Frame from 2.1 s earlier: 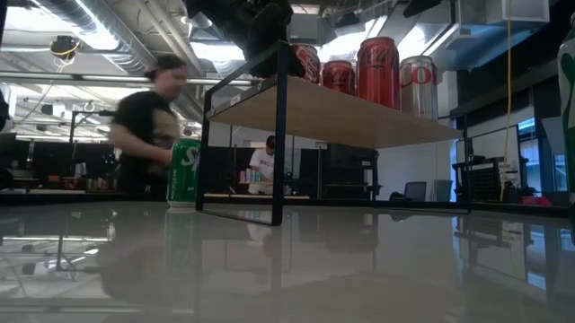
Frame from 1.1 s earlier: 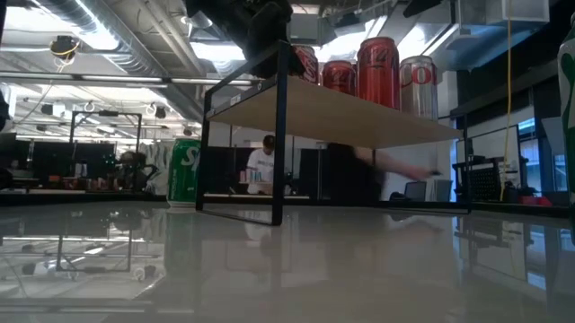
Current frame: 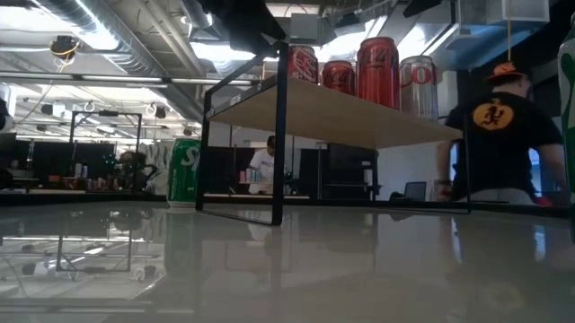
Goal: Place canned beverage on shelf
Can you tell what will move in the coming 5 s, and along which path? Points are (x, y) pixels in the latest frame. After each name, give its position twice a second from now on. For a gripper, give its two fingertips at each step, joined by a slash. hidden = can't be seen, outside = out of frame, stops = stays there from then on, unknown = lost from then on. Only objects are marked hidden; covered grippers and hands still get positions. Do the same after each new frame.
robot's left gripper: (280, 58)/(286, 40) (271, 49)/(276, 28) (275, 42)/(277, 18) (272, 45)/(277, 23) (275, 35)/(277, 9) stops
robot's right gripper: outside/(406, 16) outside/(414, 20) outside/(448, 29) outside/(494, 29) outside outside outside outside outside outside outside

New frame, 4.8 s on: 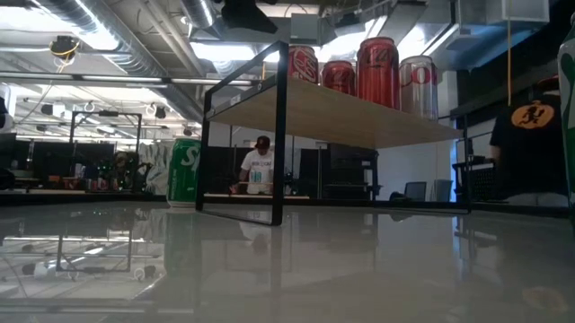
red Coca-Cola can: hidden hidden (571, 90) (508, 55) (438, 26) (388, 23) (368, 42) (355, 50) stops
robot's left gripper: (276, 31)/(276, 4) (276, 31)/(276, 4) (276, 31)/(276, 4) (276, 31)/(276, 4) (276, 31)/(276, 4) (287, 19)/outside (307, 35)/(310, 5) (309, 54)/(319, 32) (311, 60)/(320, 41) (316, 82)/(325, 67) (318, 84)/(327, 70)
robot's right gripper: outside outside outside outside/(526, 42) outside/(436, 3) outside/(388, 7) (383, 8)/(364, 27) (372, 26)/(355, 42) (367, 27)/(350, 44) stops

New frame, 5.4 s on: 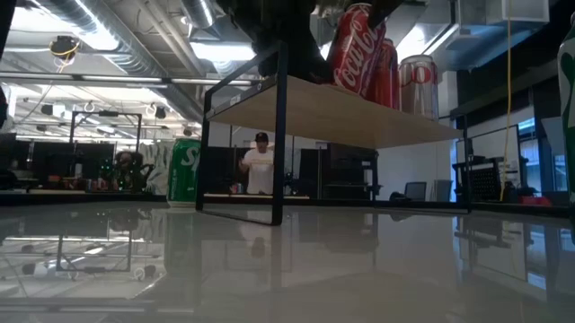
red Coca-Cola can: (356, 54) (355, 55) (355, 56) (352, 60) (351, 61) (350, 62) (347, 63) stops
robot's left gripper: (318, 89)/(327, 76) (317, 89)/(326, 76) (317, 89)/(326, 76) (317, 89)/(326, 75) (317, 87)/(325, 74) (303, 71)/(309, 55) (279, 34)/(283, 18) (277, 29)/(281, 12) stops
robot's right gripper: (366, 27)/(349, 44) (365, 28)/(349, 45) (365, 28)/(349, 45) (364, 24)/(344, 45) (361, 22)/(341, 43) (360, 22)/(341, 43) (357, 24)/(341, 41) (350, 29)/(336, 40) stops

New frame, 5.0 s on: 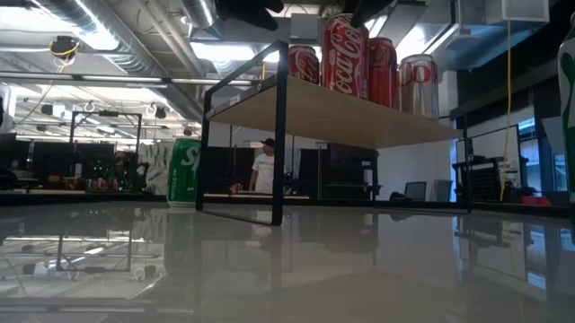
robot's left gripper: (277, 29)/(281, 13) (277, 29)/(281, 13) (277, 29)/(281, 13) (277, 30)/(281, 14) (277, 30)/(281, 15) (277, 30)/(281, 15) (277, 30)/(281, 15) (274, 36)/(281, 23) (235, 48)/(249, 41) (194, 93)/(209, 90) (191, 96)/(208, 92)
robot's right gripper: (351, 26)/(336, 39) (351, 26)/(336, 39) (351, 26)/(336, 39) (351, 26)/(336, 39) (351, 26)/(336, 39) (354, 25)/(335, 40) (353, 25)/(335, 40) outside/(343, 17) outside outside outside/(424, 8)

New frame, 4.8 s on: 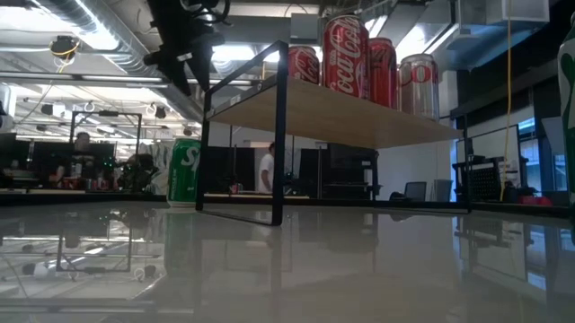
robot's left gripper: (191, 95)/(208, 92) (192, 100)/(208, 96) (192, 116)/(208, 113) (189, 122)/(210, 119) (186, 129)/(210, 127) (179, 153)/(202, 154) (186, 153)/(205, 152) (192, 154)/(202, 152) (195, 154)/(194, 151) stops
robot's right gripper: outside outside/(428, 19) (466, 6)/(434, 30) (467, 7)/(435, 31) outside/(438, 26) outside/(438, 26) outside/(438, 27) outside/(438, 26) outside/(437, 28) (469, 2)/(435, 29) outside/(437, 26)

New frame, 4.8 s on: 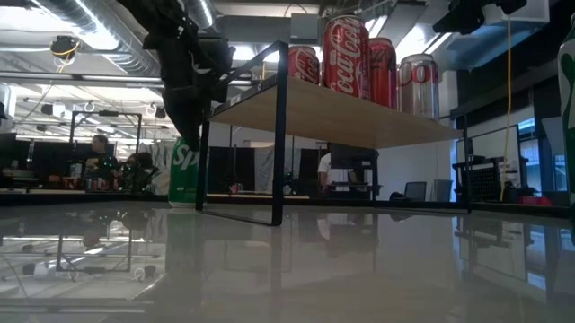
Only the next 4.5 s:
robot's right gripper: (469, 2)/(435, 29) outside/(440, 21) (468, 12)/(429, 43) (473, 35)/(431, 64) stops

